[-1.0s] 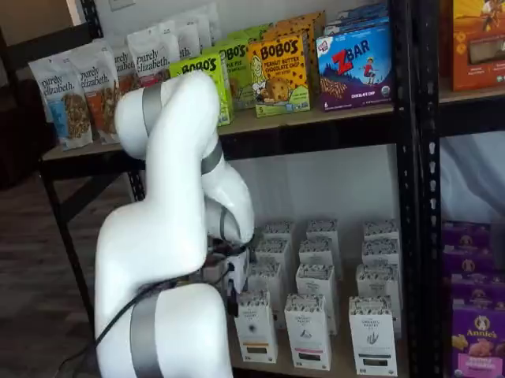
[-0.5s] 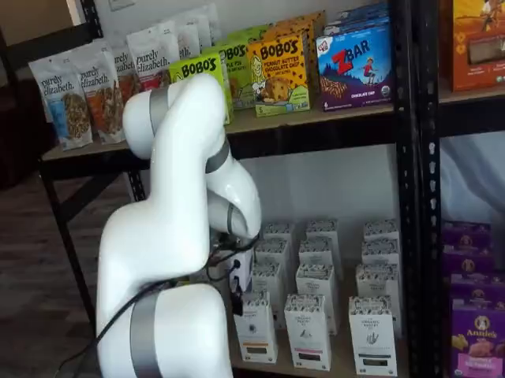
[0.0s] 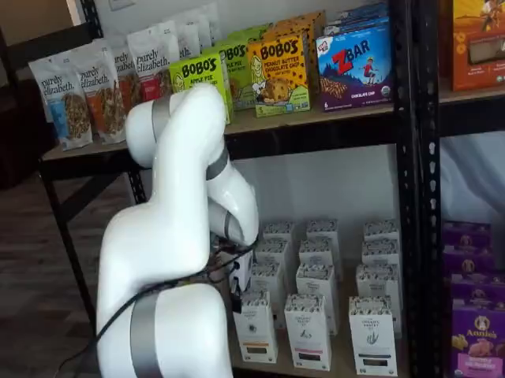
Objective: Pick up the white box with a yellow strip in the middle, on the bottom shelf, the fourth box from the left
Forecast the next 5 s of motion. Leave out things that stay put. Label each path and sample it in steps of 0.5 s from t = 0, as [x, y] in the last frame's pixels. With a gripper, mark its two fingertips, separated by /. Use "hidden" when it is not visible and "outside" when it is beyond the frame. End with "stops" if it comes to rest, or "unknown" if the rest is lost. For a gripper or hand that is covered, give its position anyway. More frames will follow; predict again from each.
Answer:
white box with yellow strip: [256, 327] [256, 327] [256, 327] [256, 327] [256, 327] [255, 327] [255, 328] [255, 328] [252, 330] [248, 334] [243, 337]
gripper: [237, 304]/[244, 281] [241, 302]/[248, 279] [246, 304]/[253, 282] [248, 309]/[255, 287] [248, 313]/[254, 290] [248, 313]/[253, 294] [249, 312]/[254, 295] [249, 310]/[253, 296] [247, 310]/[251, 297] [243, 317]/[247, 303] [236, 325]/[241, 310]

